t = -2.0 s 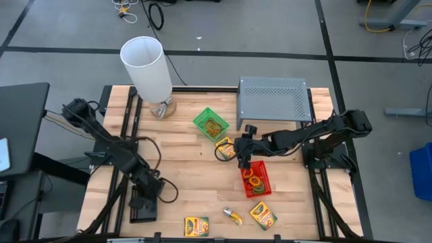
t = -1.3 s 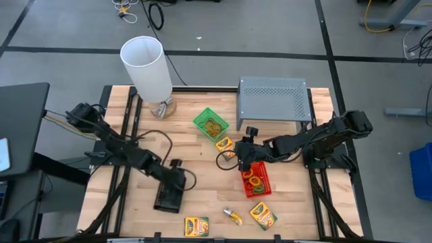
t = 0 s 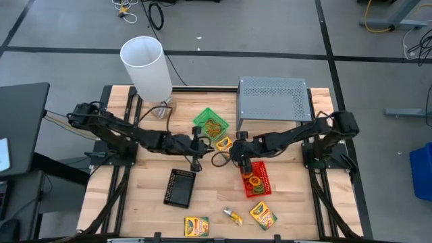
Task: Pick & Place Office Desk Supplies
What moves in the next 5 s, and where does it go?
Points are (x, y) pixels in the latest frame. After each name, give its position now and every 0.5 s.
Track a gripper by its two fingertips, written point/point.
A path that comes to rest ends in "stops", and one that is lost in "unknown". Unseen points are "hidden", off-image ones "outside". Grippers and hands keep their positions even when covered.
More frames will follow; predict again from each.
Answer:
yellow crayon box: (227, 149) (227, 149) hidden hidden (227, 167) (227, 168) (225, 170) (222, 174) (217, 174) (203, 170) (189, 167)
robot's left gripper: (215, 149)/(214, 150) (205, 146)/(206, 148) (203, 141)/(203, 143) (203, 141)/(203, 143) (203, 141)/(203, 143) (199, 135)/(200, 137) (195, 137)/(196, 139) (194, 137)/(195, 139) (192, 134)/(192, 136) (181, 134)/(182, 137) (170, 141)/(171, 143)
robot's right gripper: (234, 159)/(233, 149) (229, 159)/(227, 150) (229, 157)/(227, 150) (228, 177)/(226, 171) (226, 163)/(223, 154) (229, 162)/(225, 154) (227, 166)/(223, 159) (224, 165)/(224, 164) (220, 162)/(220, 162) (210, 154)/(210, 154) (194, 161)/(194, 161)

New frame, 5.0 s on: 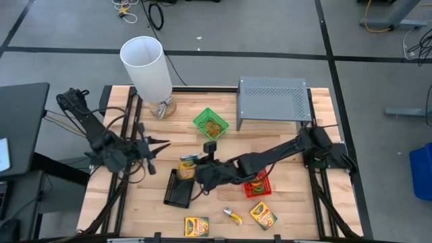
black plastic basket: (180, 188) (180, 188) (180, 188) (181, 187) (186, 182) (185, 182) (184, 184) (180, 190) (177, 192) stops
yellow crayon box: (189, 167) (180, 171) (181, 175) (183, 174) (183, 174) (182, 172) (180, 174) (176, 180) (171, 183) stops
robot's left gripper: (170, 141)/(171, 143) (164, 147)/(165, 150) (163, 149)/(164, 152) (163, 150)/(164, 152) (163, 149)/(164, 152) (163, 150)/(164, 152) (163, 151)/(164, 153) (164, 152)/(164, 155) stops
robot's right gripper: (194, 161)/(194, 161) (184, 165)/(184, 165) (185, 170)/(185, 170) (188, 169)/(188, 169) (186, 171)/(186, 171) (186, 170)/(186, 170) (184, 169)/(184, 169) (185, 175)/(183, 173) (181, 175)/(179, 172) (203, 207)/(200, 200) (238, 219)/(237, 211)

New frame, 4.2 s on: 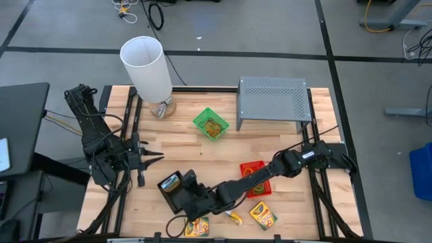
robot's right gripper: (185, 186)/(182, 181) (222, 209)/(219, 202) (248, 222)/(247, 215) (257, 216)/(255, 209) (256, 213)/(254, 206) (255, 214)/(252, 208) (252, 211)/(252, 211) (248, 206)/(248, 206) (243, 210)/(243, 210) (252, 209)/(249, 201) (254, 210)/(251, 205)

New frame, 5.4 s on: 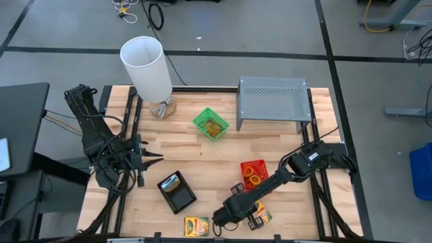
yellow crayon box: (259, 213) (246, 209) hidden (215, 178) (195, 181) (181, 188) (173, 191) (173, 186) stops
red basket with rings: (256, 178) (255, 176) (252, 169) stops
robot's right gripper: (251, 206)/(250, 206) (241, 199)/(241, 199) (229, 186)/(229, 186) (218, 173)/(218, 173) (195, 177)/(195, 177) (179, 183)/(179, 183) (176, 189)/(176, 189) (177, 184)/(177, 184) (177, 187)/(177, 187) (177, 186)/(174, 181) (187, 204)/(184, 200)

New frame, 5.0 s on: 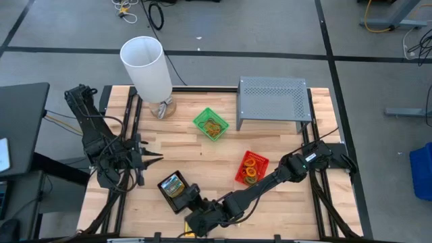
robot's left gripper: (164, 155)/(164, 158) (164, 201)/(163, 203) (171, 213)/(168, 216) (176, 228)/(169, 238) (185, 227)/(178, 232) (192, 224)/(185, 226) (191, 224)/(189, 224) (191, 226)/(191, 226) (191, 236)/(191, 236) (187, 238)/(187, 238) (185, 233)/(185, 234)
robot's right gripper: (187, 204)/(184, 200) (203, 205)/(201, 201) (226, 198)/(223, 190) (233, 201)/(229, 194) (235, 204)/(230, 197) stops

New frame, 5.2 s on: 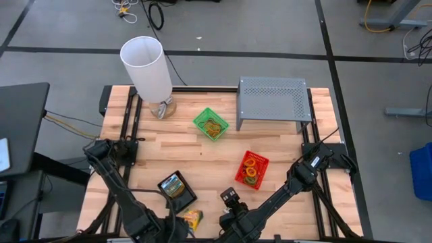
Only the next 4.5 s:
yellow crayon box: (190, 221) (181, 206) (180, 204) (177, 199) (175, 196) (177, 199) (178, 199) (177, 196) (175, 194) (174, 192)
robot's left gripper: (184, 228)/(184, 228) (178, 211)/(178, 211) (181, 217)/(181, 217) (176, 209)/(176, 209) (173, 206)/(173, 206) (176, 206)/(176, 206) (178, 205)/(178, 205) (177, 201)/(177, 201) (175, 199)/(176, 199) (175, 197)/(175, 197)
robot's right gripper: (235, 204)/(230, 197) (235, 204)/(230, 197) (235, 204)/(230, 197) (237, 206)/(232, 199) (238, 207)/(234, 201) (238, 207)/(234, 202) (238, 207)/(234, 201) (238, 208)/(234, 202) (217, 216)/(217, 215) (192, 224)/(192, 224)

